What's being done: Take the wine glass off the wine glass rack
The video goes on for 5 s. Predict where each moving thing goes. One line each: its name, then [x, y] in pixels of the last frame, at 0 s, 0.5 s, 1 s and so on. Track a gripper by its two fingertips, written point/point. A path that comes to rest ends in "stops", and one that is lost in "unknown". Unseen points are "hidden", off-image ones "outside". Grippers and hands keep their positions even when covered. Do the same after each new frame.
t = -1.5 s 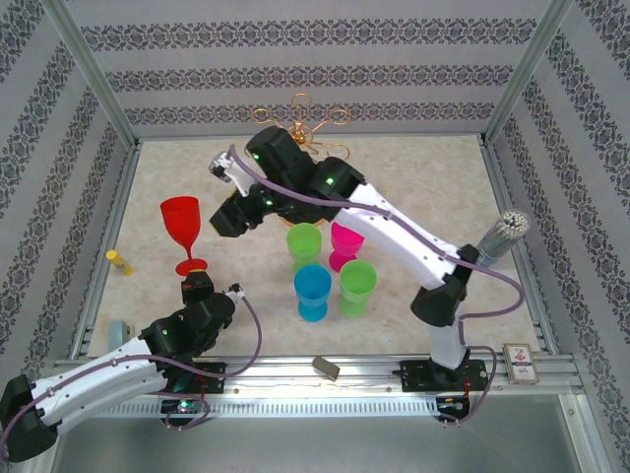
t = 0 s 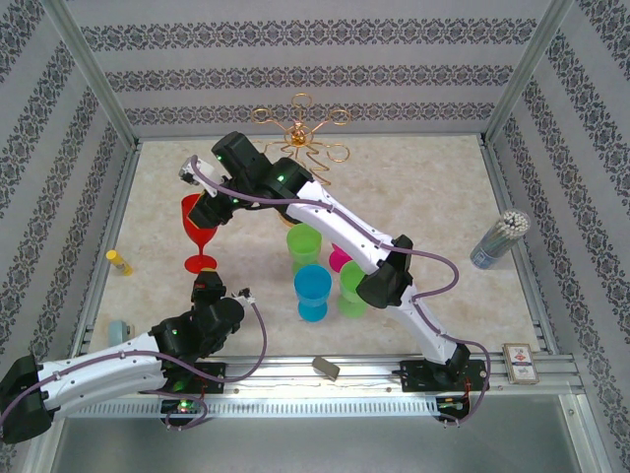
red plastic wine glass: [200, 232] [202, 233] [207, 229] [218, 213] [232, 212] [245, 222] [253, 237] [258, 252] [262, 266] [265, 272] [267, 274]
robot's left gripper: [207, 269]/[207, 270] [208, 270]/[208, 271] [208, 267]/[206, 273] [207, 266]/[205, 275] [201, 266]/[201, 277] [191, 262]/[196, 275] [172, 249]/[187, 263] [153, 236]/[180, 245] [143, 229]/[175, 234] stops
robot's right gripper: [191, 219]/[196, 211] [195, 218]/[195, 218] [198, 217]/[198, 217] [208, 201]/[208, 201] [220, 203]/[221, 202] [233, 209]/[233, 208] [242, 226]/[242, 226] [246, 244]/[246, 244] [250, 258]/[250, 257] [254, 269]/[254, 269] [253, 271]/[255, 270]

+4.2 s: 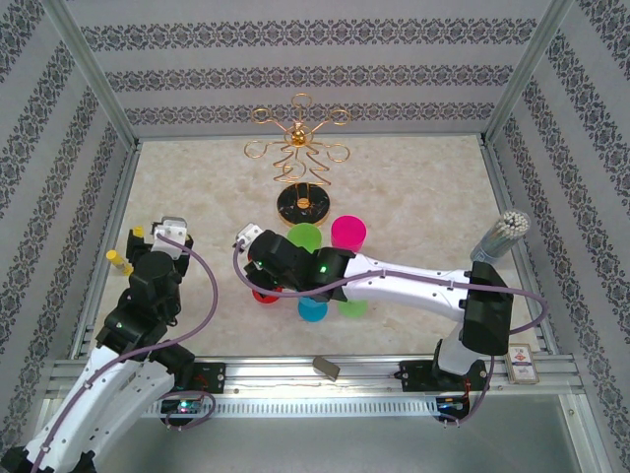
robot's left gripper: [144, 228]/[176, 232] [140, 230]/[173, 230] [140, 230]/[174, 230] [142, 229]/[175, 230] [148, 220]/[184, 222] [164, 220]/[200, 221] [169, 216]/[206, 215] [177, 217]/[215, 215] [180, 219]/[215, 218] [180, 220]/[215, 219] [185, 223]/[219, 223]
robot's right gripper: [251, 265]/[251, 265] [255, 270]/[255, 270] [252, 272]/[256, 269] [249, 274]/[259, 266] [275, 244]/[291, 233] [371, 218]/[393, 215] [404, 212]/[429, 213] [409, 212]/[436, 213] [405, 209]/[438, 210] [411, 219]/[444, 220] [411, 211]/[445, 213]

